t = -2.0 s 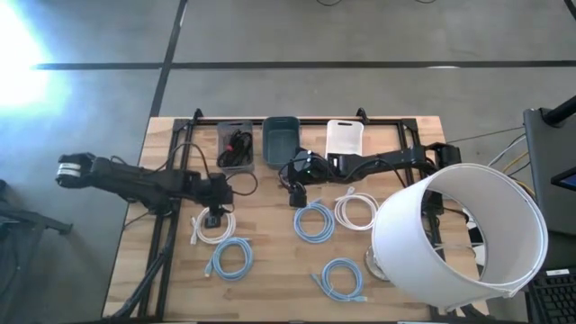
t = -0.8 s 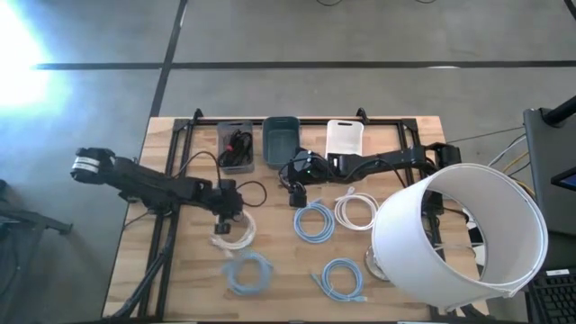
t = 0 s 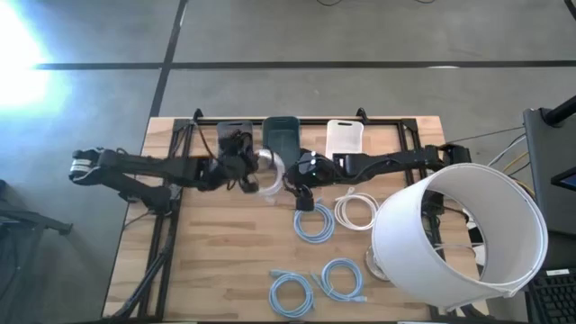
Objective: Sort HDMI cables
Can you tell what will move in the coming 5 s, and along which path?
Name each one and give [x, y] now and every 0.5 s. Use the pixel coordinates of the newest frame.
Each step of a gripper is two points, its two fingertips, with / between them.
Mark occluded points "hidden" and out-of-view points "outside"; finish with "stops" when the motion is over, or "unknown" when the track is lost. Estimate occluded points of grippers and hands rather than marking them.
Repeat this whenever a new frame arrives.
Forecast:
coiled white cable: [266, 174] [277, 146] [278, 140] stops
coiled white cable: [356, 211] [356, 211] [356, 211] [356, 211] [356, 211] [356, 211] [356, 211] [356, 210] [356, 207] [353, 198] [334, 186]
robot's left gripper: [258, 153]/[258, 153] [271, 114]/[272, 114] [268, 119]/[269, 120] [265, 112]/[268, 118] [272, 128]/[275, 135] [270, 133]/[272, 139] [271, 133]/[274, 139] [271, 133]/[273, 139] [271, 133]/[273, 139] [271, 133]/[274, 139] [280, 148]/[281, 155]
robot's right gripper: [286, 189]/[286, 178] [305, 199]/[306, 188] [305, 198]/[305, 188] [308, 199]/[309, 189] [332, 203]/[336, 195] [345, 208]/[352, 202] [339, 220]/[344, 213] [341, 224]/[346, 217] [341, 223]/[345, 215] [342, 213]/[344, 209] [329, 199]/[329, 199]

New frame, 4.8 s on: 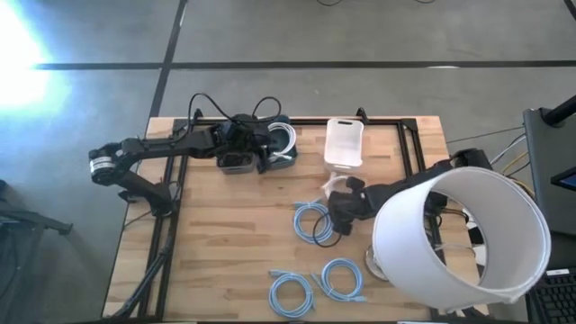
coiled white cable: [343, 192] [317, 174] [304, 164] [303, 167] [302, 169] [300, 169] [296, 162] [289, 151] [283, 140] [279, 134] [277, 133]
lamp with white shade: [460, 239] [457, 238] [455, 230] stops
robot's left gripper: [276, 141]/[278, 147] [287, 175]/[285, 182] [292, 173]/[290, 180] [296, 175]/[294, 182] [298, 173]/[297, 177] [297, 175]/[297, 175] [297, 173]/[297, 173] [283, 166]/[283, 166] [273, 146]/[273, 146] [276, 129]/[276, 129] [281, 132]/[283, 135]
robot's right gripper: [338, 205]/[338, 205] [309, 191]/[309, 191] [303, 182]/[303, 182] [301, 183]/[301, 183] [300, 186]/[300, 185] [303, 182]/[303, 179] [307, 180]/[308, 172] stops

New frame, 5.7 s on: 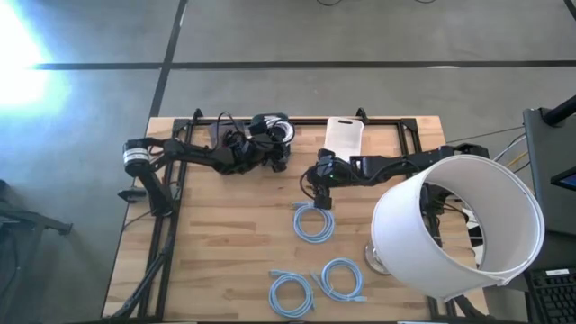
coiled blue cable: [314, 221] [314, 221] [314, 221] [314, 221] [314, 221] [312, 212] [319, 184] [337, 142] [343, 135] [345, 138] [345, 140]
robot's left gripper: [281, 133]/[285, 141] [285, 140]/[289, 151] [287, 137]/[292, 148] [296, 166]/[297, 178] [289, 173]/[290, 185] [288, 173]/[289, 185] [288, 173]/[289, 185] [288, 173]/[289, 185] [288, 173]/[289, 185] [288, 173]/[289, 185] [290, 189]/[289, 201]
robot's right gripper: [306, 186]/[307, 176] [306, 204]/[305, 195] [306, 206]/[305, 198] [312, 206]/[312, 198] [313, 209]/[312, 201] [315, 202]/[315, 200] [314, 158]/[315, 155] [352, 129]/[355, 127] [361, 131]/[365, 129] [356, 135]/[363, 131] [356, 135]/[364, 130]

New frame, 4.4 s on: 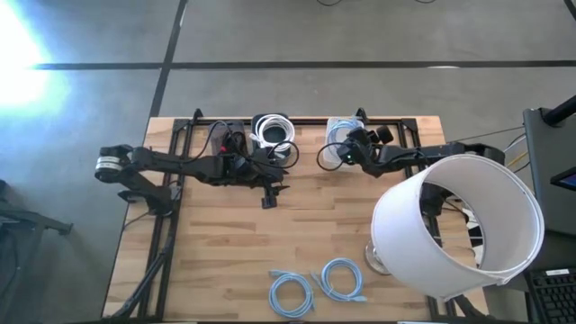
coiled blue cable: [291, 293] [291, 293] [291, 293] [291, 293] [291, 293] [291, 293] [291, 293] [297, 279] [302, 260] [301, 243] [302, 239]
lamp with white shade: [455, 228] [455, 228] [455, 228] [455, 228] [455, 228] [455, 228] [455, 228] [455, 231] [454, 236] stops
robot's left gripper: [288, 173]/[289, 185] [289, 179]/[289, 191] [289, 226]/[284, 237] [289, 239]/[283, 250] [290, 238]/[284, 249] [298, 261]/[294, 272] [298, 274]/[296, 285] [298, 272]/[297, 276] [299, 238]/[300, 241] [297, 225]/[298, 227] [299, 221]/[300, 225]
robot's right gripper: [357, 134]/[363, 131] [356, 135]/[364, 130] [355, 135]/[364, 130] [352, 138]/[360, 133] [347, 136]/[355, 131] [334, 154]/[341, 148] [312, 207]/[313, 199] [314, 232]/[313, 224] [311, 242]/[310, 234] [305, 235]/[305, 227] [304, 226]/[305, 222]

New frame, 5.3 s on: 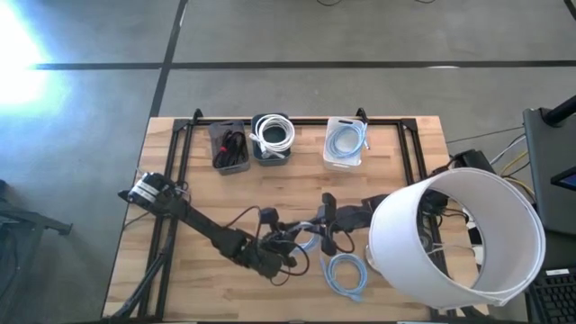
coiled blue cable: [301, 238] [293, 202] [338, 140] [345, 135] [341, 139] stops
lamp with white shade: [455, 239] [455, 232] [461, 228] [457, 224] stops
robot's left gripper: [300, 222]/[302, 226] [300, 219]/[304, 229] [300, 221]/[304, 232] [300, 221]/[304, 232] [300, 221]/[304, 232] [300, 221]/[304, 232] [307, 231]/[311, 243] [327, 245]/[329, 257] [323, 255]/[320, 266] [325, 263]/[320, 272] [321, 262]/[318, 268]
robot's right gripper: [304, 226]/[304, 224] [303, 198]/[304, 195] [342, 144]/[344, 142] [351, 136]/[354, 135] [344, 140]/[349, 139] [345, 136]/[353, 132] [330, 147]/[336, 141] [321, 164]/[325, 157] [321, 169]/[324, 162] stops

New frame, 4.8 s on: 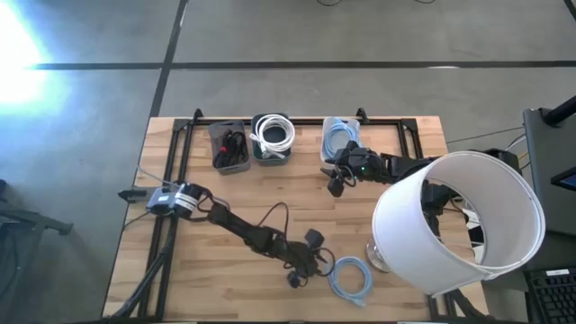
coiled blue cable: [350, 279] [338, 265] [325, 251] [325, 251] [325, 250] [325, 247] [329, 222] [336, 164] [343, 146] [349, 137] [351, 134]
lamp with white shade: [457, 224] [457, 224] [457, 224] [457, 225] [456, 230] [453, 237] [456, 235] [461, 227] [462, 217] [462, 207] [462, 200]
robot's left gripper: [325, 261]/[320, 270] [313, 260]/[312, 262] [302, 245]/[301, 247] [295, 238]/[295, 240] [291, 241]/[291, 244] [291, 242]/[291, 244] [291, 242]/[291, 244] [293, 243]/[292, 245] [295, 243]/[295, 245] [294, 243]/[294, 245] [298, 238]/[297, 240]
robot's right gripper: [321, 169]/[325, 162] [321, 171]/[324, 164] [327, 211]/[326, 204] [331, 230]/[329, 223] [326, 239]/[323, 231] [322, 232]/[321, 227] [322, 221]/[322, 221] [335, 164]/[335, 164] [365, 125]/[365, 125] [368, 129]/[368, 129] [369, 129]/[370, 129]

